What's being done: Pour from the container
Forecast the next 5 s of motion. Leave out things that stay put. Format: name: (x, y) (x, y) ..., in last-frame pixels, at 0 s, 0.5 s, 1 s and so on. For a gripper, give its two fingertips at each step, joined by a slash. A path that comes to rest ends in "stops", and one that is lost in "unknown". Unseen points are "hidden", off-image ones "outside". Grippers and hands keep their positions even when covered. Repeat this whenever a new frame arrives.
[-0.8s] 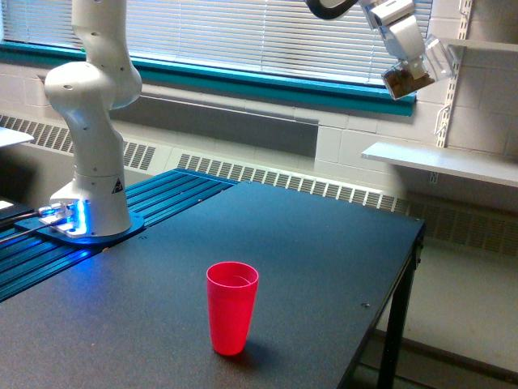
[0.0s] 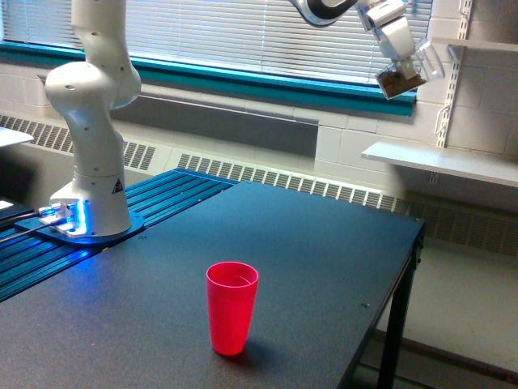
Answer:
clear plastic cup: (412, 70) (395, 83) (377, 96) (347, 112) (314, 128) (281, 144) (259, 159) (236, 183) (231, 197) (229, 207) (231, 215)
brown almonds: (398, 83) (379, 95) (361, 107) (334, 121) (306, 136) (278, 151) (254, 164) (231, 185) (225, 202) (224, 213) (226, 221)
gripper: (408, 74)/(407, 74) (398, 88)/(398, 88) (376, 101)/(377, 101) (344, 117)/(346, 117) (305, 132)/(308, 132) (274, 148)/(278, 148) (252, 161)/(256, 161) (231, 180)/(235, 179) (222, 197)/(227, 196) (221, 204)/(226, 203) (224, 210)/(228, 209)

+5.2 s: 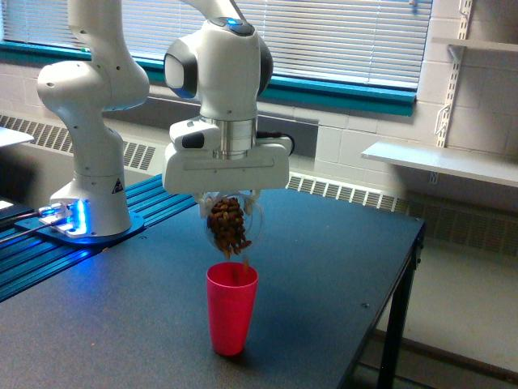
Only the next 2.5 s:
clear plastic cup: (231, 218) (231, 224) stops
brown almonds: (227, 224) (227, 234) (225, 242) hidden hidden hidden
gripper: (224, 212)/(229, 212) (224, 217)/(229, 217) (223, 222)/(227, 222) (223, 223)/(228, 223) (225, 217)/(230, 217) (222, 219)/(227, 219)

